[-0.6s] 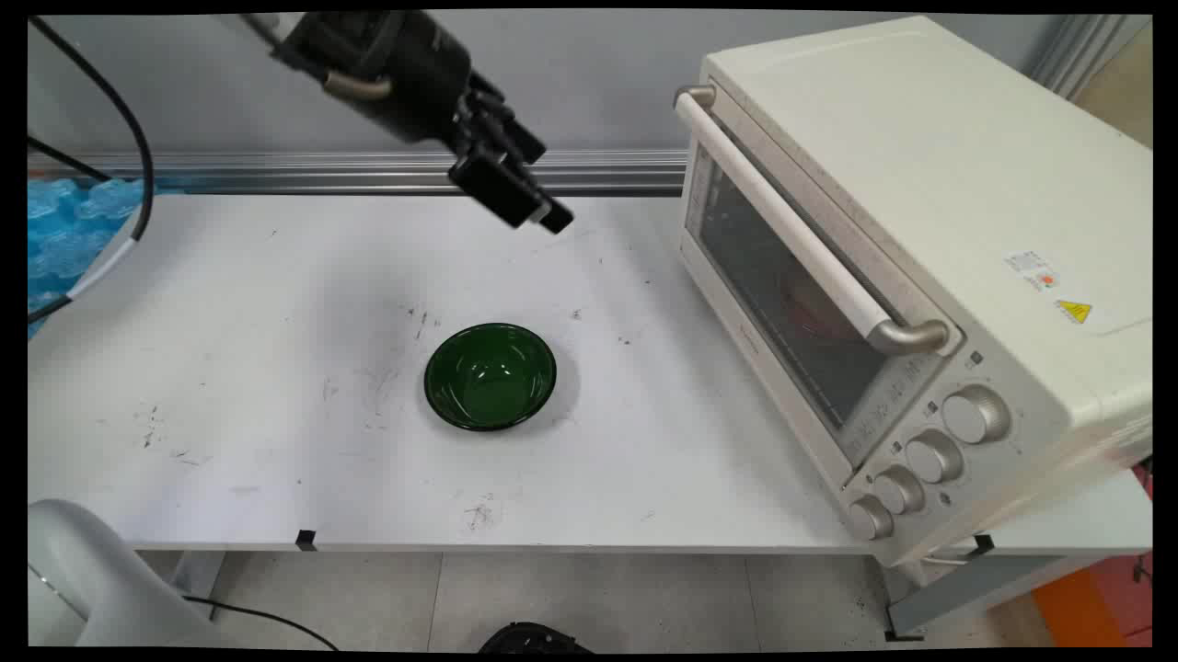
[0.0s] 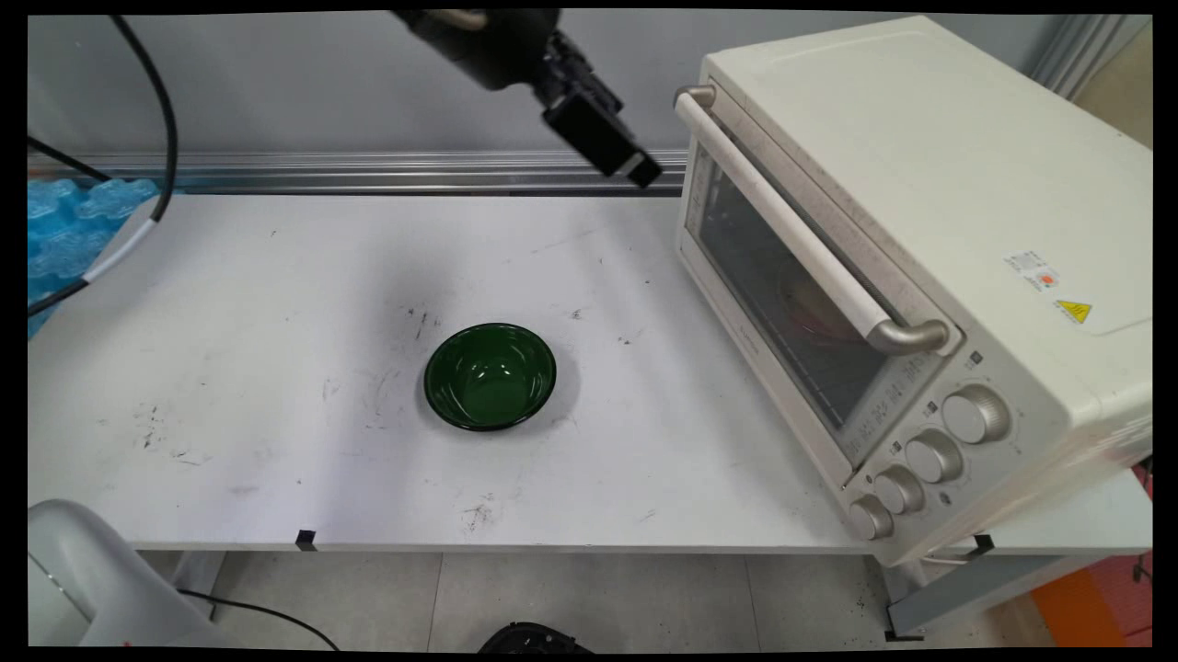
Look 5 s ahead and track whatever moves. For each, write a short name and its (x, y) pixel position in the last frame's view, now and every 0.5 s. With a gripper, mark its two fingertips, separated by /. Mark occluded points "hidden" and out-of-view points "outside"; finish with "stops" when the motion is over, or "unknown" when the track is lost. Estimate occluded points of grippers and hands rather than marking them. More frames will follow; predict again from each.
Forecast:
toaster oven glass door with handle: (793, 281) (793, 281) (793, 281) (793, 281) (793, 281) (793, 281) (793, 281) (781, 287) (766, 295) (750, 303) (736, 311)
black robot gripper: (644, 182)/(655, 171) (706, 160)/(718, 149) (768, 138)/(780, 127) (769, 143)/(782, 132) (769, 149)/(783, 138) (764, 165)/(778, 154) (762, 178)/(775, 169) (744, 191)/(759, 182) (717, 212)/(731, 203) (690, 233)/(704, 224) (672, 249)/(687, 240)

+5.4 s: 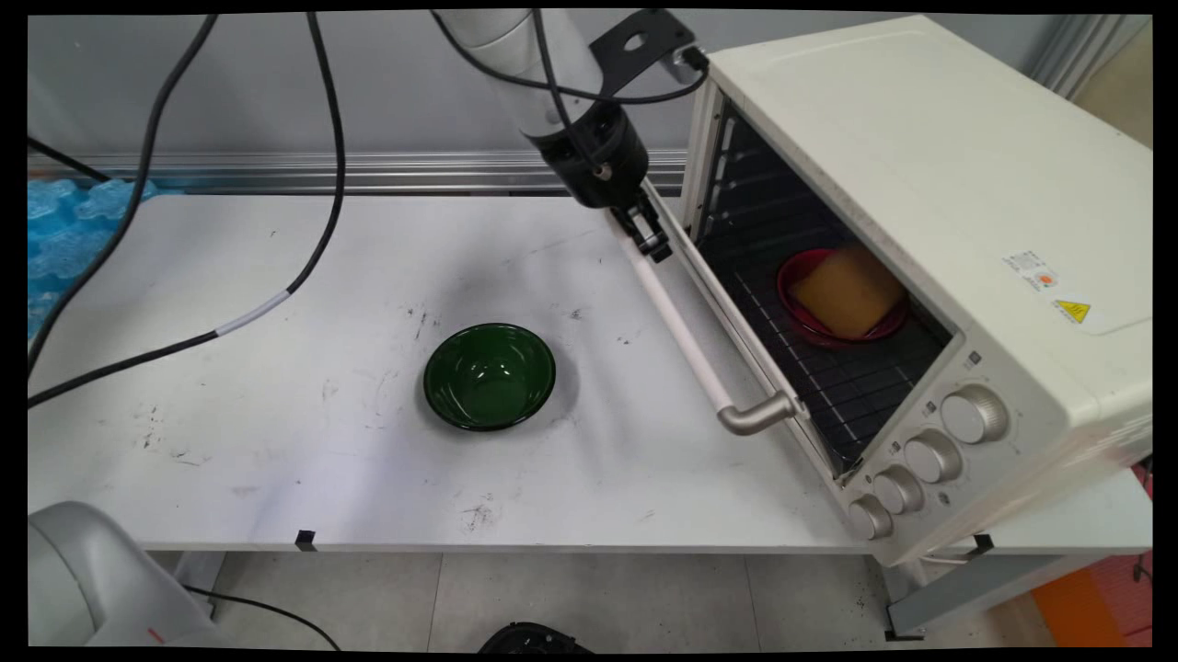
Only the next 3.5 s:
toaster oven glass door with handle: (725, 318) (712, 326) (699, 335) (690, 342) (685, 346) (678, 351) (672, 357) (666, 362)
black robot gripper: (657, 261)/(670, 252) (635, 280)/(648, 271) (613, 300)/(626, 291) (601, 310)/(614, 302) (596, 318)/(607, 311) (589, 328)/(599, 321) (579, 334)/(587, 326) (569, 338)/(576, 331)

